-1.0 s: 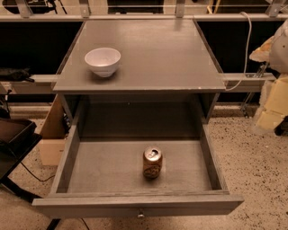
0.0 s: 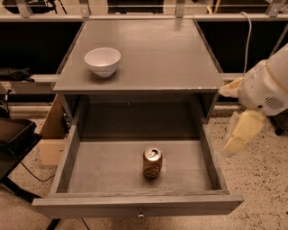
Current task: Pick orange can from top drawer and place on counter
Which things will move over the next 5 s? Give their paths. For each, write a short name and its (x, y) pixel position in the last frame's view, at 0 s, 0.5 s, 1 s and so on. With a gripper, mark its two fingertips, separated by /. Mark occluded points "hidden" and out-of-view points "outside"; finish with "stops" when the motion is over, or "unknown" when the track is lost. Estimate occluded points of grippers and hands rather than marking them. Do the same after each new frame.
orange can: (153, 163) (153, 163) (153, 163) (153, 163) (153, 163) (153, 163) (153, 163) (153, 163) (153, 163) (155, 147) (161, 114)
robot gripper: (224, 154)/(219, 92) (191, 161)/(191, 102) (158, 169)/(162, 113) (156, 170)/(159, 114) (159, 174)/(158, 120) (161, 176)/(157, 124) (158, 181)/(153, 131) (148, 178)/(146, 142) (145, 170)/(145, 148) (147, 154)/(148, 132) (151, 118)/(153, 96)

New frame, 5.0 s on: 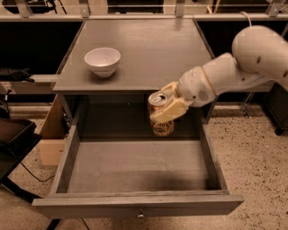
orange can: (161, 114) (169, 79) (181, 45) (184, 46) (177, 61) stops
robot gripper: (151, 118)/(153, 96) (157, 79)/(161, 62) (170, 43)/(176, 28) (173, 43)/(179, 31) (167, 58)/(173, 48) (168, 58)/(173, 48) (168, 58)/(173, 49) (164, 64)/(175, 48) (162, 67)/(178, 45) (176, 66)/(201, 33) (190, 65)/(224, 20)

